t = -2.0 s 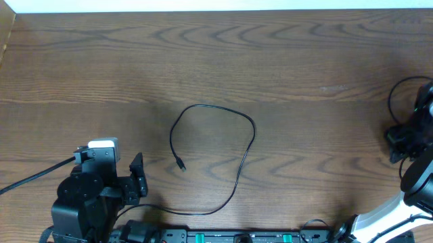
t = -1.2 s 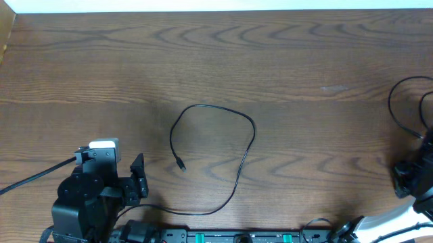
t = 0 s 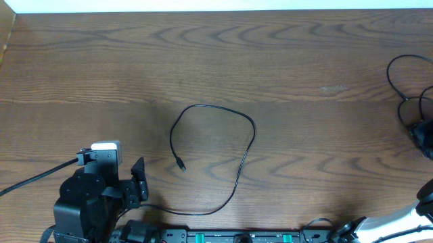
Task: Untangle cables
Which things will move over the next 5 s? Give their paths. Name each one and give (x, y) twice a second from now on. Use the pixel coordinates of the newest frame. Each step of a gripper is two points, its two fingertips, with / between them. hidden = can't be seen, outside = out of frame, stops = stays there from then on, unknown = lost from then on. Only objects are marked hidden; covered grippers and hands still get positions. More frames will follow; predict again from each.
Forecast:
black USB cable: (208, 159) (208, 159) (208, 159) (208, 159) (206, 161) (201, 163) (216, 158) (310, 126) (403, 94) (419, 94) (414, 102)
robot's right gripper: (414, 126)/(422, 138) (429, 119)/outside outside (406, 54)/(408, 67) (292, 74)/(298, 86) (246, 117)/(268, 127) (227, 137)/(227, 137) (278, 66)/(278, 66) outside outside outside

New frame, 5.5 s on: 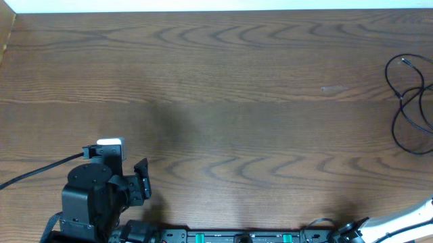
black USB cable: (410, 110) (414, 102) (418, 94) (418, 90) (406, 99) (395, 108) (392, 116) stops
robot's right gripper: outside outside outside outside outside outside/(431, 148) outside/(428, 171) (400, 134)/(400, 134) (348, 113)/(361, 123) (347, 109)/(347, 109) (341, 135)/(341, 135)

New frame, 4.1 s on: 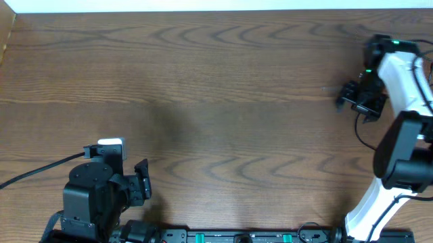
black USB cable: (392, 116) (392, 116) (392, 116) (392, 116) (392, 116) (394, 112) (395, 109) (395, 105) (395, 103) (405, 96) (403, 103)
robot's right gripper: (340, 111)/(363, 122) (345, 115)/(345, 115) (342, 138)/(344, 139) (332, 142)/(358, 153) (349, 141)/(368, 153) (355, 138)/(365, 146) (381, 131)/(386, 138) (400, 113)/(415, 136) (402, 116)/(410, 129) outside outside

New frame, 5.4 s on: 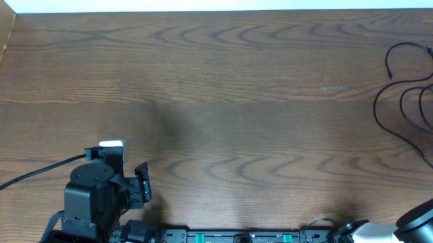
black USB cable: (402, 107) (402, 107) (402, 107) (402, 107) (402, 107) (402, 107) (405, 108) (410, 114) (417, 122) (423, 126) (423, 126)
robot's right gripper: outside (412, 74)/(424, 98) (387, 120)/(416, 135) (392, 131)/(414, 150) (368, 112)/(385, 122) (373, 117)/(389, 122) (386, 135)/(400, 139) (399, 142)/(406, 144) (415, 142)/(420, 145) outside outside

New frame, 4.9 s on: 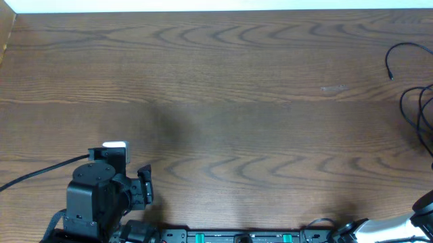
robot's right gripper: outside outside (373, 78)/(401, 73) (334, 136)/(362, 95) (313, 193)/(340, 135) (309, 208)/(333, 149) (335, 124)/(353, 128) (323, 152)/(357, 154) (314, 187)/(351, 174) (325, 175)/(368, 159) (318, 127)/(358, 114)

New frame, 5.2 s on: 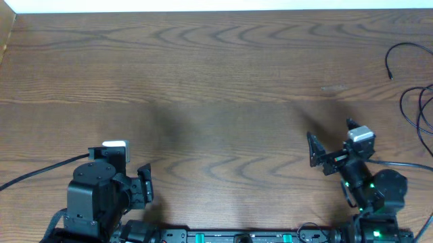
robot's left gripper: (116, 166)/(148, 166) (116, 166)/(148, 166) (115, 167)/(148, 167) (115, 167)/(148, 167) (116, 167)/(148, 166) (116, 166)/(148, 166) (128, 143)/(157, 139) (138, 138)/(165, 134) (149, 146)/(173, 142) (151, 142)/(174, 140) (137, 135)/(161, 132)
robot's right gripper: (308, 132)/(344, 121) (306, 140)/(340, 133) (306, 150)/(337, 148) (306, 149)/(336, 149) (311, 143)/(343, 140) (313, 142)/(347, 138) stops

